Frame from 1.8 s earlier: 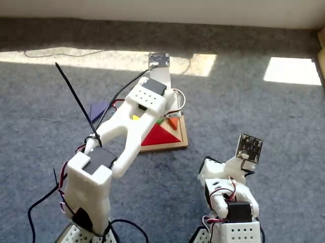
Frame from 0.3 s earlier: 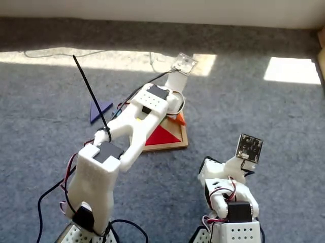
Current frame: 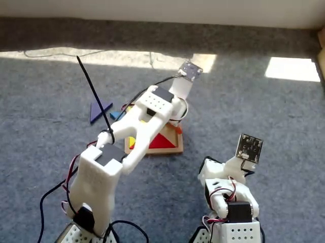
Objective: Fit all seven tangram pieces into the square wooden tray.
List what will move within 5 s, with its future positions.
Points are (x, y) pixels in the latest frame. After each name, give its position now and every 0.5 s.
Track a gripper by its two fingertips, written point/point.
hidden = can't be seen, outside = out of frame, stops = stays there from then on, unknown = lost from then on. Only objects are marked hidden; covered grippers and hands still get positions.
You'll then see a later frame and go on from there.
orange parallelogram: (175, 126) (175, 134) (176, 137) (176, 137) (174, 138) (171, 137) (169, 136) (168, 136) (169, 137) stops
left gripper: (168, 121)/(178, 126) (168, 124)/(178, 129) (169, 127)/(179, 132) (167, 130)/(177, 135) (167, 136)/(176, 142) (161, 138)/(170, 143) (154, 136)/(161, 140) (150, 135)/(157, 138) (156, 134)/(163, 137) (162, 134)/(169, 137) (155, 134)/(162, 137)

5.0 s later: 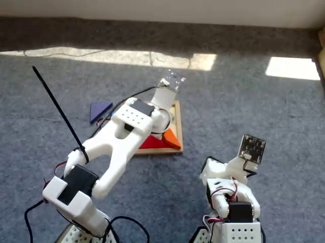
left gripper: (154, 134)/(161, 137) (165, 132)/(172, 135) (163, 133)/(170, 136) (165, 143)/(172, 147) (167, 145)/(174, 149) (170, 146)/(176, 151) (169, 141)/(178, 145) (160, 119)/(179, 122) (158, 115)/(179, 119) (154, 114)/(172, 117) (152, 116)/(170, 120)

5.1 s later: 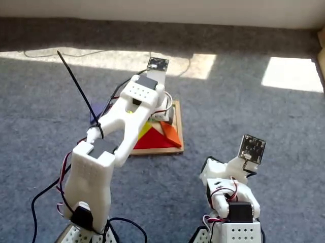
left gripper: (151, 116)/(170, 121) (152, 114)/(170, 117) (152, 114)/(170, 117) (151, 112)/(167, 117) (144, 114)/(160, 124) (146, 126)/(162, 137) (148, 125)/(165, 134) (148, 123)/(167, 130) (150, 128)/(171, 133) (152, 129)/(174, 134) (153, 129)/(175, 135)

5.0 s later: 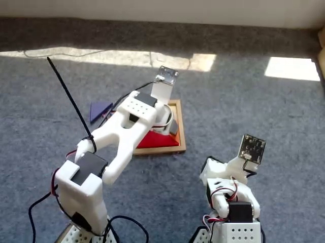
small blue triangle: (119, 117) hidden (119, 117) (119, 118) (114, 121) (109, 128) (107, 133) (105, 137) (103, 139) stops
left gripper: (153, 129)/(175, 135) (144, 115)/(166, 119) (93, 105)/(116, 106) (99, 114)/(124, 116) (97, 113)/(118, 116) (98, 120)/(116, 126) (98, 129)/(115, 137) (95, 131)/(113, 139) (90, 131)/(112, 134) (92, 139)/(113, 137) (92, 139)/(112, 139)

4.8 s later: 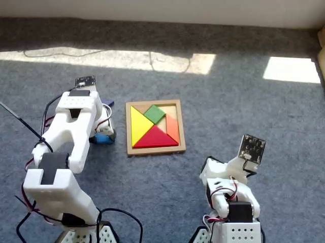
small blue triangle: (103, 139) (103, 138) (114, 181) (116, 191) (116, 192) hidden (105, 169) (101, 166) (98, 164) (96, 163) (104, 150)
left gripper: (92, 141)/(114, 139) (93, 137)/(110, 139) (118, 130)/(128, 133) (114, 141)/(130, 151) (109, 177)/(128, 189) (106, 188)/(120, 199) (102, 167)/(114, 175) (98, 158)/(110, 165) (93, 157)/(106, 164) (91, 158)/(104, 165) (102, 148)/(113, 154)

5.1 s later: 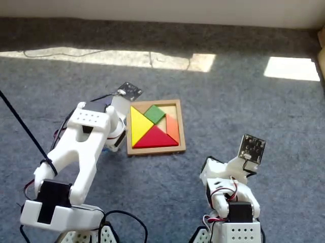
small blue triangle: (106, 147) hidden hidden (151, 131) (156, 132) (158, 132) hidden hidden hidden (161, 129) (161, 129)
left gripper: (105, 145)/(115, 151) (136, 134)/(146, 140) (139, 133)/(150, 140) (134, 136)/(141, 141) (142, 136)/(148, 141) (148, 136)/(154, 141) (154, 137)/(160, 141) (156, 136)/(162, 140) (155, 133)/(161, 137) (154, 131)/(161, 135) (156, 129)/(162, 134)

